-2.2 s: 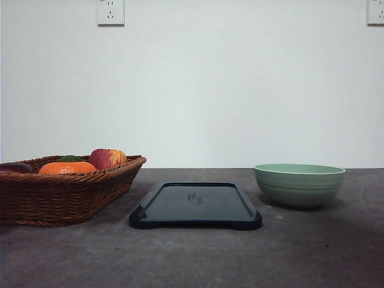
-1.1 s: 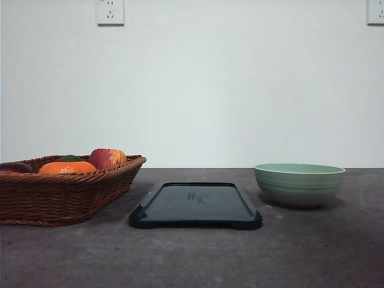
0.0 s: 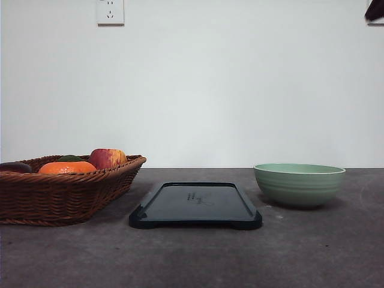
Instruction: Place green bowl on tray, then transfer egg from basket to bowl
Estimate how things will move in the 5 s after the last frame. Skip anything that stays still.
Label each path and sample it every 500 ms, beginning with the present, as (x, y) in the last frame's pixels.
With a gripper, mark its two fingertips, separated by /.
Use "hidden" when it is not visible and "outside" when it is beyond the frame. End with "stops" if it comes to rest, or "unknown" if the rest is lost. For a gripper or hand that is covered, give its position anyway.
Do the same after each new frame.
green bowl: (299, 185) (299, 185) (299, 185) (299, 185) (299, 185) (281, 165) (247, 128) (212, 124) (193, 164) (197, 181) (197, 181)
robot's left gripper: outside outside/(5, 49) outside/(15, 45) stops
robot's right gripper: (368, 13)/(368, 13) (348, 68)/(373, 79) (347, 81)/(376, 93) (336, 142)/(364, 152) (322, 167)/(341, 173) (334, 182)/(334, 182) (298, 132)/(298, 132) (236, 116)/(236, 116) (223, 162)/(223, 162) (217, 173)/(232, 176) (221, 96)/(235, 100)

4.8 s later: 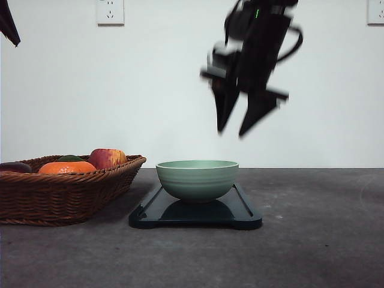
brown egg: hidden hidden hidden hidden hidden hidden hidden hidden hidden (68, 144) (101, 108)
robot's left gripper: outside/(15, 44) outside/(14, 45) outside/(13, 45) (28, 62)/(55, 50) (66, 118)/(90, 111) (64, 161)/(88, 158) (65, 178)/(89, 174) (64, 180)/(89, 177) (72, 186)/(78, 185) (69, 178)/(75, 177) (90, 106)/(99, 104)
robot's right gripper: (219, 140)/(233, 143) (242, 99)/(256, 104) (313, 100)/(331, 105) (333, 88)/(352, 93) (331, 86)/(350, 91) (327, 80)/(345, 85) stops

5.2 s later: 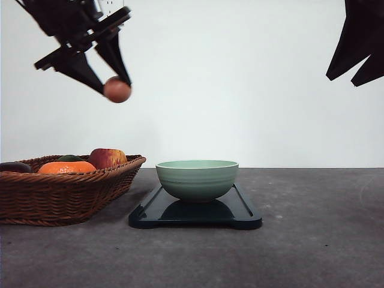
brown egg: (118, 89) (159, 96) (184, 127) (196, 160) (197, 170) (197, 170) hidden hidden hidden hidden hidden
robot's left gripper: (112, 94)/(121, 89) (164, 84)/(173, 79) (184, 129)/(193, 124) (198, 161)/(208, 157) (199, 175)/(209, 172) (199, 174)/(208, 172) (199, 183)/(209, 180) (196, 176)/(218, 170) (179, 119)/(203, 110) (142, 76)/(166, 65) (39, 95)/(67, 84)
robot's right gripper: (326, 80)/(344, 85) (326, 80)/(344, 85) (327, 81)/(345, 86) (330, 85)/(348, 90) (332, 87)/(351, 93) (332, 87)/(351, 93) (332, 88)/(351, 93) (333, 88)/(351, 93) (334, 90)/(353, 95) stops

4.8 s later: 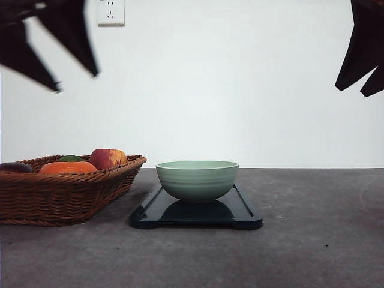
robot's left gripper: (70, 87)/(96, 77) (33, 83)/(33, 83) (30, 86)/(30, 86) outside outside outside stops
robot's right gripper: (335, 91)/(354, 96) (345, 94)/(345, 94) (336, 88)/(337, 89) (336, 88)/(337, 89) (336, 88)/(337, 89) (336, 88)/(337, 89) (342, 68)/(343, 68) outside outside outside outside

